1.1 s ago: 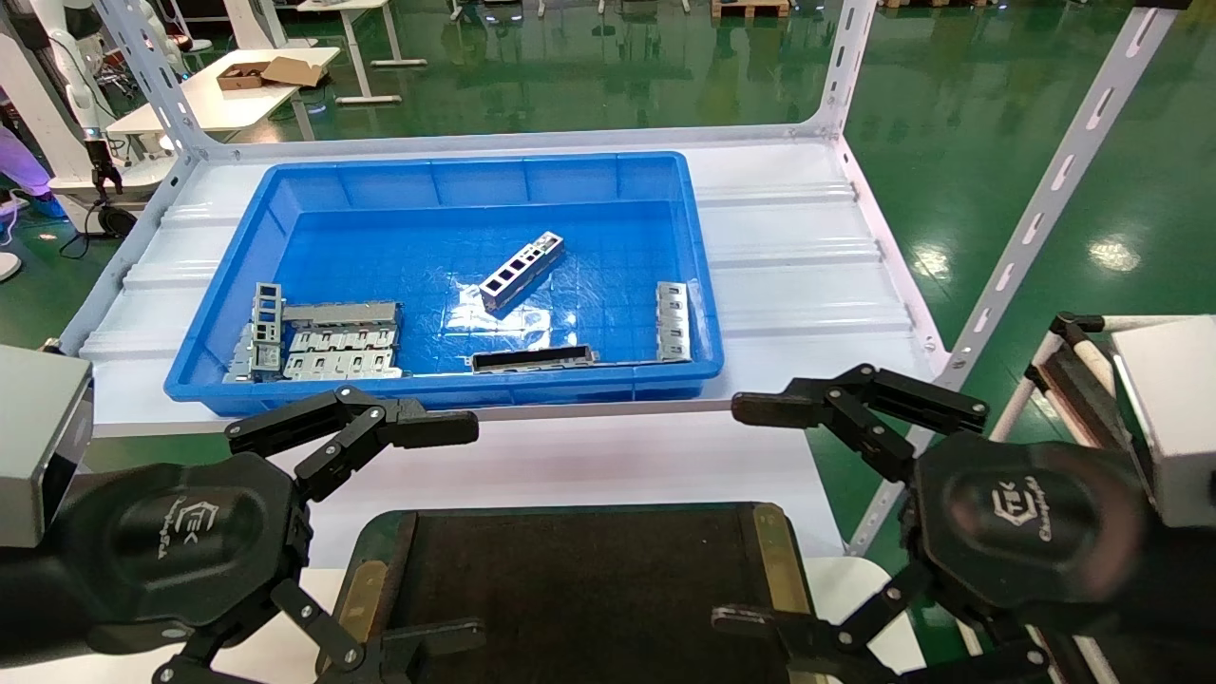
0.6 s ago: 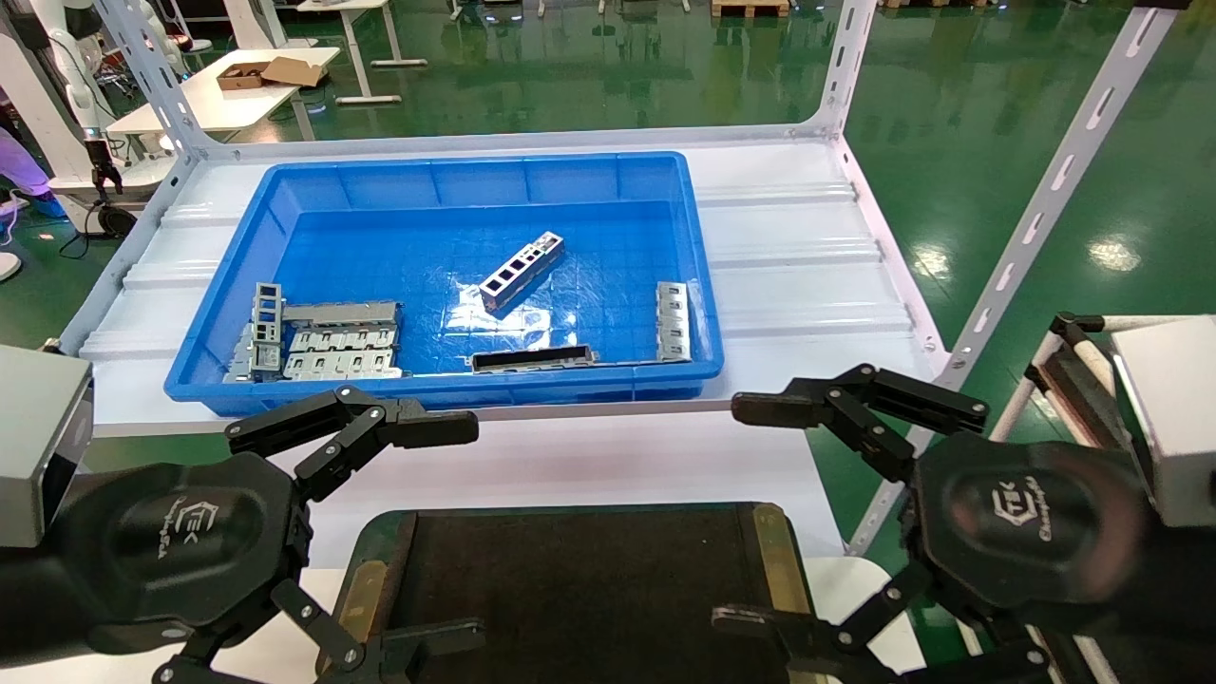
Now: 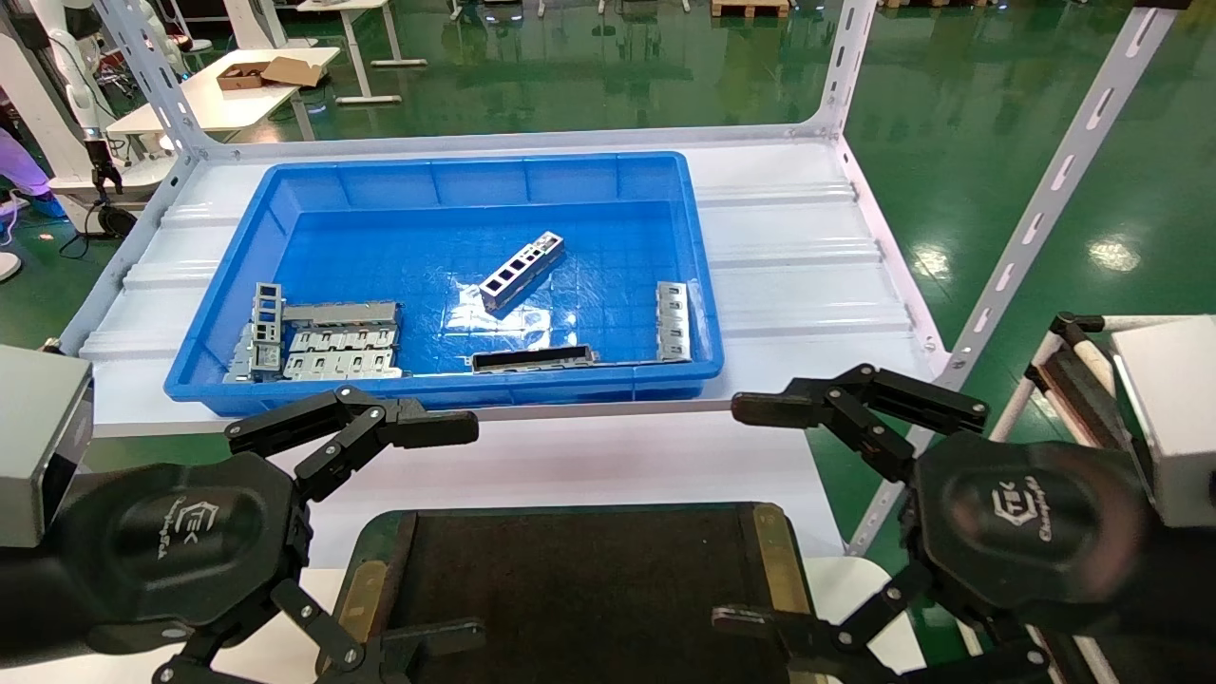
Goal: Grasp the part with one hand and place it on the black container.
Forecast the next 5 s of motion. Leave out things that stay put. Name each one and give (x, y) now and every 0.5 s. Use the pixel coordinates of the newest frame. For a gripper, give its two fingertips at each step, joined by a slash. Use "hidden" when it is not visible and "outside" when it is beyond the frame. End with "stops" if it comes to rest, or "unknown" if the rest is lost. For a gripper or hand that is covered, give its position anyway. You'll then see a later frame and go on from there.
perforated silver metal bracket: (523, 272) (523, 272) (523, 272) (523, 272) (523, 272) (523, 272) (523, 272) (526, 272) (566, 281) (616, 293) (646, 397)
robot's left gripper: (406, 612)/(416, 436) (412, 601)/(419, 431) (468, 471)/(445, 354) (515, 315)/(468, 247) (538, 257)/(485, 209) (528, 276)/(475, 238) (518, 287)/(472, 257) (510, 286)/(484, 270) (509, 253)/(497, 245) (530, 213)/(519, 204) (557, 421)/(552, 401)
robot's right gripper: (741, 589)/(750, 427) (741, 589)/(750, 427) (741, 589)/(750, 427) (741, 589)/(750, 427) (741, 589)/(750, 427) (741, 589)/(750, 428) (732, 575)/(742, 435) (718, 541)/(725, 459) (713, 509)/(715, 485) stops

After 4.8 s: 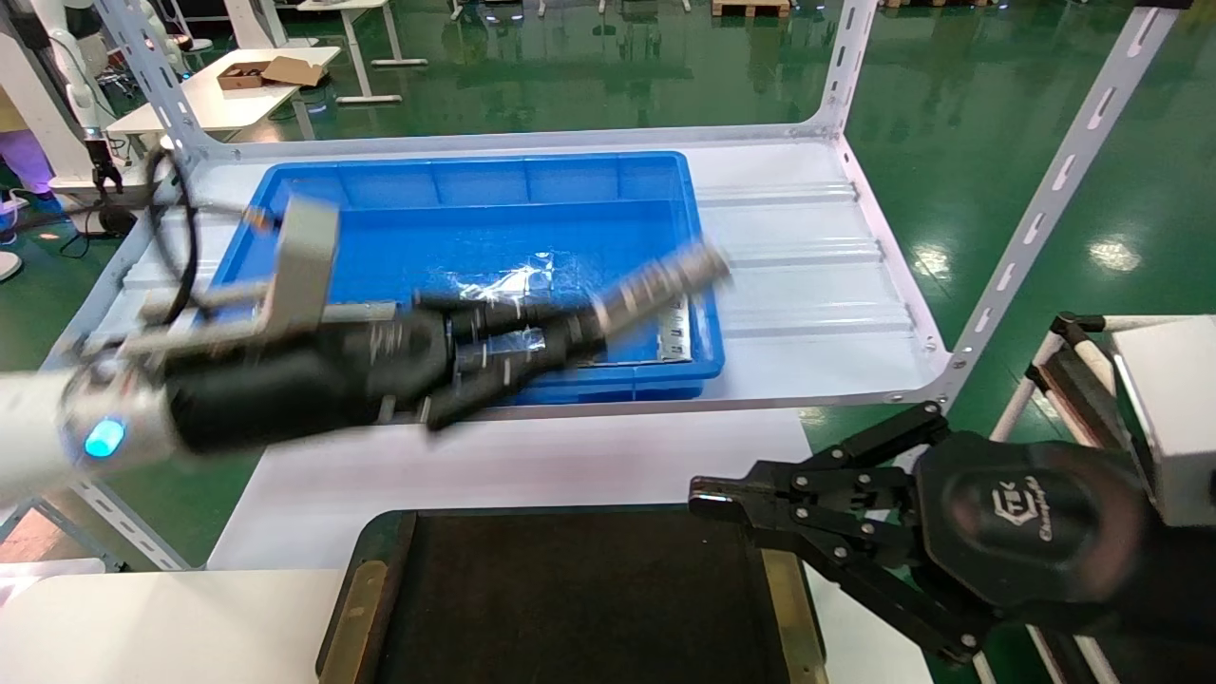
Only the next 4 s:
perforated silver metal bracket: (646, 300) (646, 543) (631, 627) (599, 564) (591, 574) (583, 585) stops
robot's left gripper: (548, 301)/(541, 286) (574, 585)/(569, 564) (593, 637)/(582, 627) (582, 599)/(569, 597) (577, 606)/(565, 607) (570, 620)/(558, 622) (572, 625)/(558, 626) (585, 598)/(555, 601) (626, 602)/(577, 591)
robot's right gripper: (713, 501)/(713, 493) (713, 501)/(713, 493) (713, 501)/(713, 493) (713, 501)/(713, 493) (713, 501)/(713, 493) (713, 501)/(713, 493) (713, 504)/(714, 490) (714, 527)/(720, 469) (727, 566)/(737, 441)

